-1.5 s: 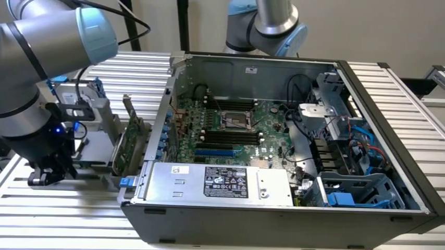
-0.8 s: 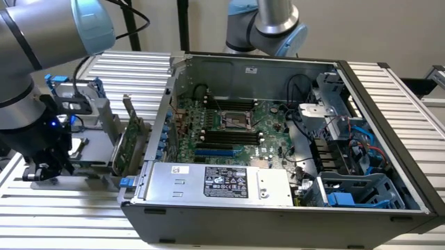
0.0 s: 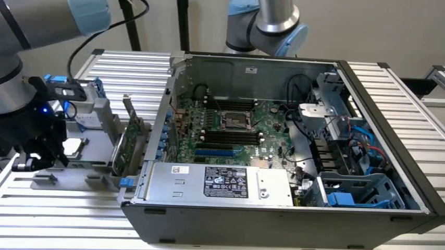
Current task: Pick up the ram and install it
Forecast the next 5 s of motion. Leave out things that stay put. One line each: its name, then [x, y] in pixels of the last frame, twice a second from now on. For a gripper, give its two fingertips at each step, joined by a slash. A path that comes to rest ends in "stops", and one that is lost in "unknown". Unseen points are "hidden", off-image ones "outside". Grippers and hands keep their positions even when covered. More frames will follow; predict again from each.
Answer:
green RAM stick: [62, 164] [64, 157] [66, 150] [68, 144] [70, 137] [80, 129] [90, 124] [102, 123] [115, 123] [130, 124] [144, 124]
gripper: [61, 164]/[61, 164] [60, 157]/[60, 157] [62, 151]/[62, 151] [67, 143]/[67, 143] [74, 136]/[74, 136] [83, 128]/[83, 128] [94, 123]/[94, 123] [107, 122]/[107, 122] [122, 122]/[122, 122] [137, 122]/[137, 122] [152, 122]/[152, 122]

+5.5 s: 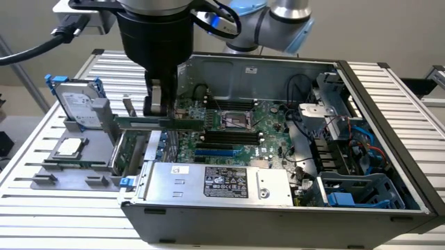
green RAM stick: [160, 124] [175, 124] [189, 125] [204, 126] [216, 122] [223, 117] [229, 111] [232, 108] [234, 105] stops
gripper: [167, 123]/[167, 123] [181, 123]/[181, 123] [196, 124]/[196, 124] [210, 125]/[210, 125] [222, 122]/[222, 122] [230, 116]/[230, 116] [234, 111]/[234, 111] [238, 107]/[238, 107] [239, 103]/[239, 103] stops

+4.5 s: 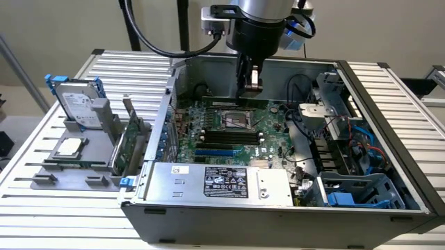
green RAM stick: [235, 103] [235, 103] [235, 104] [236, 104] [236, 104] [236, 105] [236, 107] [236, 108] [236, 110] [236, 112] [236, 114]
gripper: [240, 102]/[240, 102] [240, 103]/[240, 103] [240, 103]/[240, 103] [240, 103]/[240, 103] [240, 103]/[240, 103] [240, 103]/[240, 103] [240, 106]/[240, 106] [240, 108]/[240, 108] [240, 109]/[240, 109] [241, 111]/[241, 111] [240, 114]/[240, 114]

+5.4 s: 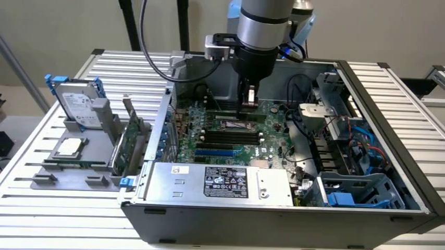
green RAM stick: [235, 117] [235, 120] [234, 123] [233, 126] [233, 129] [232, 131] stops
gripper: [241, 117]/[241, 117] [239, 120]/[239, 120] [239, 122]/[239, 122] [238, 125]/[238, 125] [238, 128]/[238, 128] [237, 130]/[237, 130] [237, 133]/[237, 133] stops

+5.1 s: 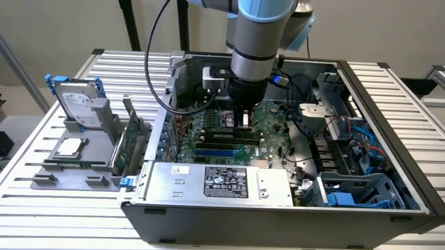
gripper: [237, 135]/[237, 135] [237, 135]/[237, 135] [237, 136]/[237, 136] [236, 134]/[237, 137] [236, 119]/[239, 145] [236, 115]/[239, 141] [237, 131]/[237, 131] stops

